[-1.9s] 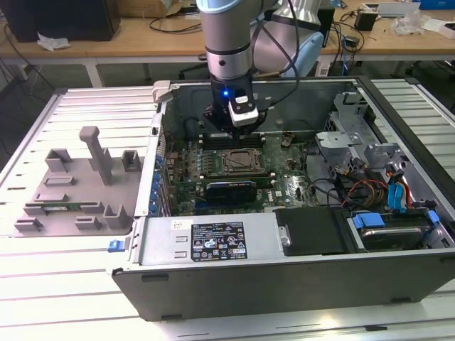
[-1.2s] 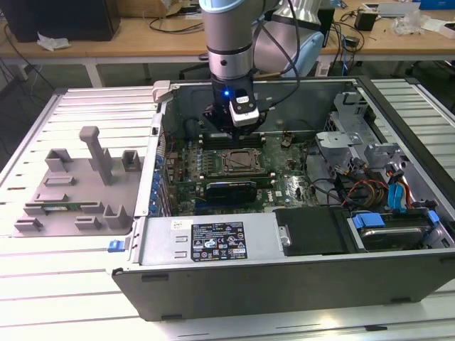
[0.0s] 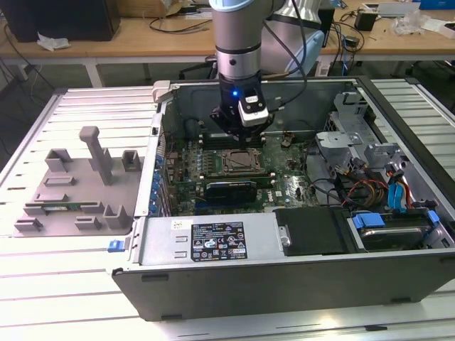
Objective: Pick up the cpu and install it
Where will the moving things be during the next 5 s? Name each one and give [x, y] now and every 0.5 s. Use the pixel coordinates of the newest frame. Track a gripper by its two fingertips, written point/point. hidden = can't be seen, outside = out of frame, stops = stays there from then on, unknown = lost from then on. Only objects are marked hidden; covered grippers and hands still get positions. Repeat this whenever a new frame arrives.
square silver CPU: [242, 146] [243, 150] [244, 152] [244, 152] [244, 152] [244, 152] [244, 152] [245, 154] [245, 157] [246, 160] [246, 163]
gripper: [244, 150]/[244, 150] [245, 153]/[245, 153] [245, 155]/[245, 155] [245, 154]/[245, 154] [245, 154]/[245, 154] [245, 154]/[245, 154] [245, 154]/[245, 154] [246, 156]/[245, 156] [246, 158]/[246, 158] [247, 162]/[247, 162] [248, 166]/[247, 166]

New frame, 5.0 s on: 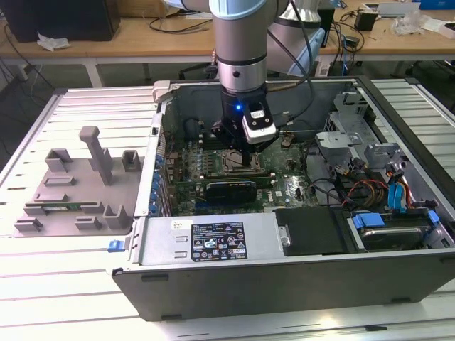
square silver CPU: [246, 163] [247, 164] [243, 165] [240, 166] [238, 166] [236, 167] stops
gripper: [248, 166]/[247, 166] [248, 166]/[247, 166] [245, 167]/[245, 167] [241, 168]/[240, 168] [236, 169]/[236, 169] stops

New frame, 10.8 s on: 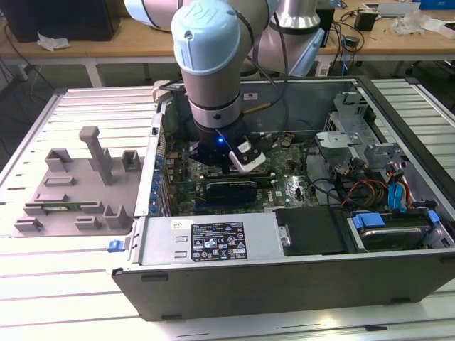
square silver CPU: [225, 170] [224, 170] [224, 170] [226, 169] [231, 166] [236, 163] [240, 161] stops
gripper: [227, 172]/[226, 172] [225, 172]/[224, 172] [224, 173]/[223, 173] [223, 172]/[223, 172] [222, 172]/[222, 172] [222, 173]/[222, 173] [223, 170]/[222, 170] [223, 173]/[223, 173] [224, 172]/[224, 172] [231, 166]/[231, 166] [238, 163]/[237, 163]

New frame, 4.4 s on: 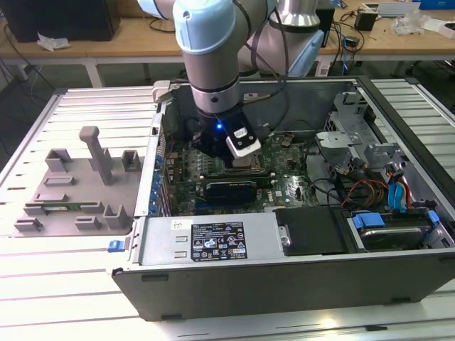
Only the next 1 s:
gripper: [229, 167]/[229, 167] [236, 164]/[236, 164] [241, 161]/[241, 161]

